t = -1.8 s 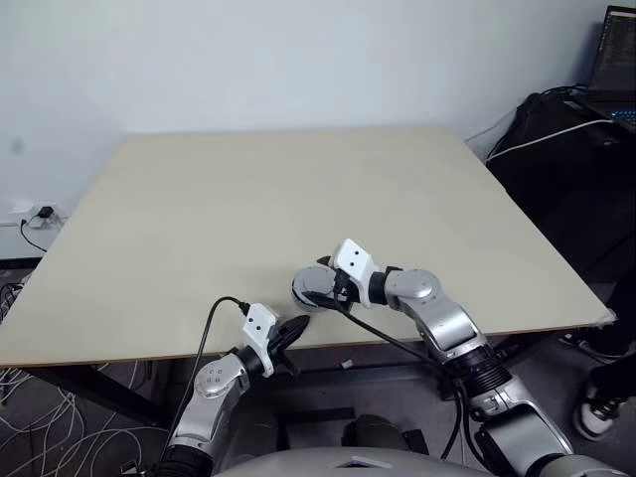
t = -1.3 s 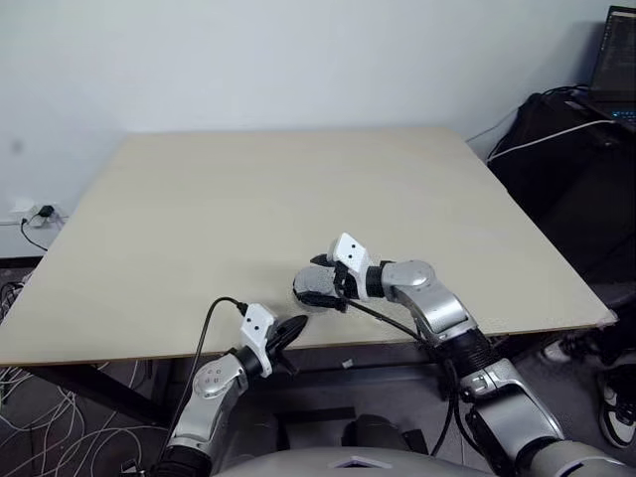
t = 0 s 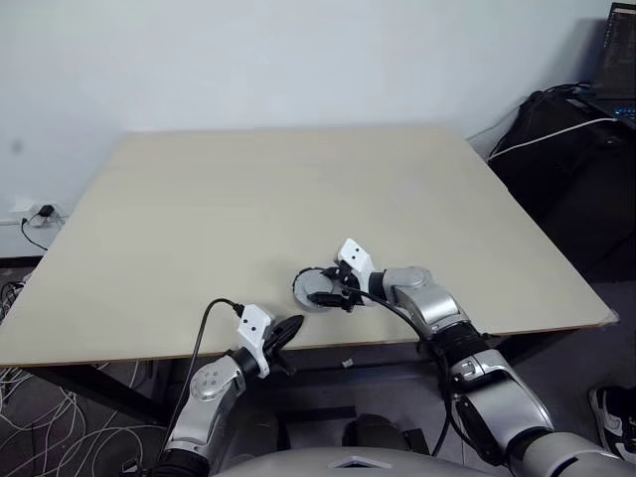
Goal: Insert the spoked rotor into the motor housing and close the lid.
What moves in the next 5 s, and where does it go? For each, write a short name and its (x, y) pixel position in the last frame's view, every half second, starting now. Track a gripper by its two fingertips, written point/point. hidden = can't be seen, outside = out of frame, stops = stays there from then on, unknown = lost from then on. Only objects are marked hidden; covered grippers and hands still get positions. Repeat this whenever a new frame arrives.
left gripper: (301, 316)/(303, 318) (302, 317)/(304, 319) (303, 315)/(305, 317) (303, 315)/(305, 317) (304, 316)/(306, 318) (304, 317)/(306, 319) (303, 313)/(305, 315) (298, 294)/(300, 297) (298, 278)/(300, 281) (300, 272)/(302, 275) (306, 275)/(307, 278)

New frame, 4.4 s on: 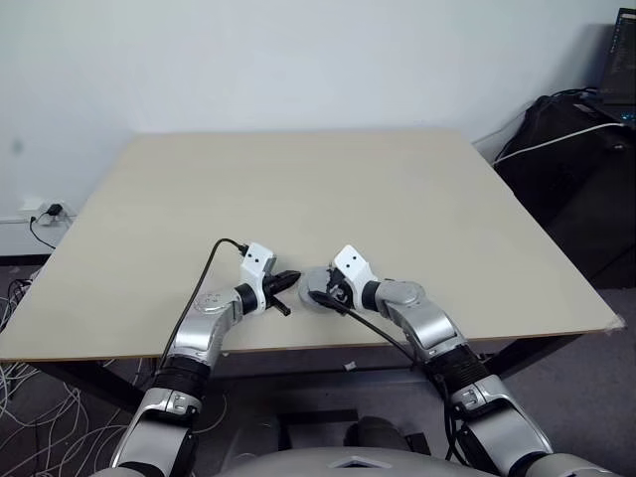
left gripper: (299, 271)/(301, 274) (305, 274)/(306, 277) (307, 275)/(308, 278) (308, 275)/(309, 278) (310, 276)/(311, 279) (311, 276)/(312, 279) (311, 276)/(312, 279) (311, 276)/(312, 279) (311, 276)/(312, 279) (306, 275)/(307, 279) (304, 275)/(305, 279)
right gripper: (309, 292)/(329, 270) (308, 292)/(328, 270) (308, 293)/(329, 270) (307, 294)/(330, 269) (318, 290)/(343, 269) (334, 281)/(357, 270) (336, 275)/(346, 281) (327, 281)/(337, 292) (322, 286)/(335, 299) (322, 281)/(335, 298) (321, 277)/(334, 296)

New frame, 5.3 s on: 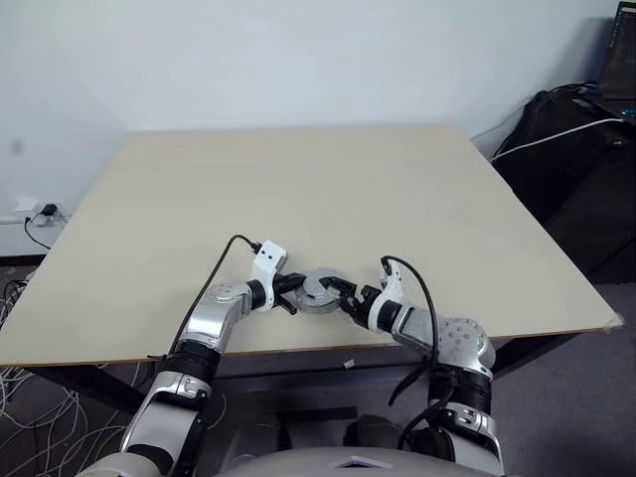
gray round lid: (319, 288) (317, 287) (315, 285) (314, 286) (314, 286) (313, 277) (304, 263) (293, 263) (288, 268) (285, 272) (287, 275)
gray motor housing: (319, 292) (316, 291) (314, 290) (314, 292) (314, 292) (313, 282) (305, 269) (294, 269) (289, 274) (286, 278) (288, 281)
left gripper: (305, 275)/(305, 279) (303, 274)/(303, 278) (302, 273)/(302, 277) (300, 273)/(300, 277) (288, 270)/(288, 274) (269, 274)/(269, 281) (267, 285)/(269, 299) (271, 281)/(277, 302) (274, 276)/(281, 301) stops
right gripper: (319, 279)/(332, 297) (323, 283)/(330, 297) (325, 285)/(331, 297) (323, 287)/(330, 299) (323, 287)/(330, 299) (322, 278)/(329, 291) (315, 265)/(323, 280) (305, 264)/(314, 279) (301, 269)/(310, 284) (297, 275)/(307, 288) (293, 286)/(303, 299)

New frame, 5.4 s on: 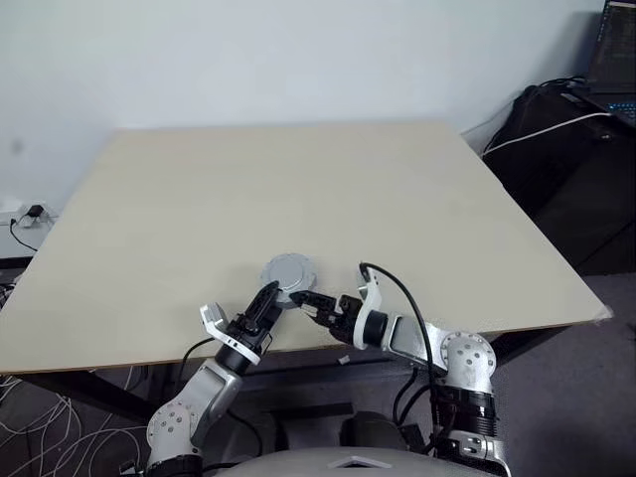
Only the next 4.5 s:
gray round lid: (289, 277) (266, 267) (209, 248) (172, 246) (168, 257) (169, 269) stops
gray motor housing: (289, 283) (267, 272) (210, 253) (172, 251) (168, 262) (169, 273) stops
left gripper: (277, 281)/(281, 300) (256, 271)/(261, 291) (204, 252)/(209, 271) (169, 249)/(174, 268) (165, 257)/(170, 275) (169, 267)/(171, 284) (193, 288)/(202, 291) (230, 286)/(263, 283) (237, 284)/(273, 290) (243, 282)/(282, 298)
right gripper: (289, 295)/(300, 308) (287, 293)/(297, 306) (305, 292)/(313, 304) (315, 298)/(335, 301) (315, 299)/(339, 300) (315, 299)/(339, 300) (320, 296)/(346, 295) (337, 296)/(372, 283) (342, 302)/(378, 288) (347, 307)/(385, 293)

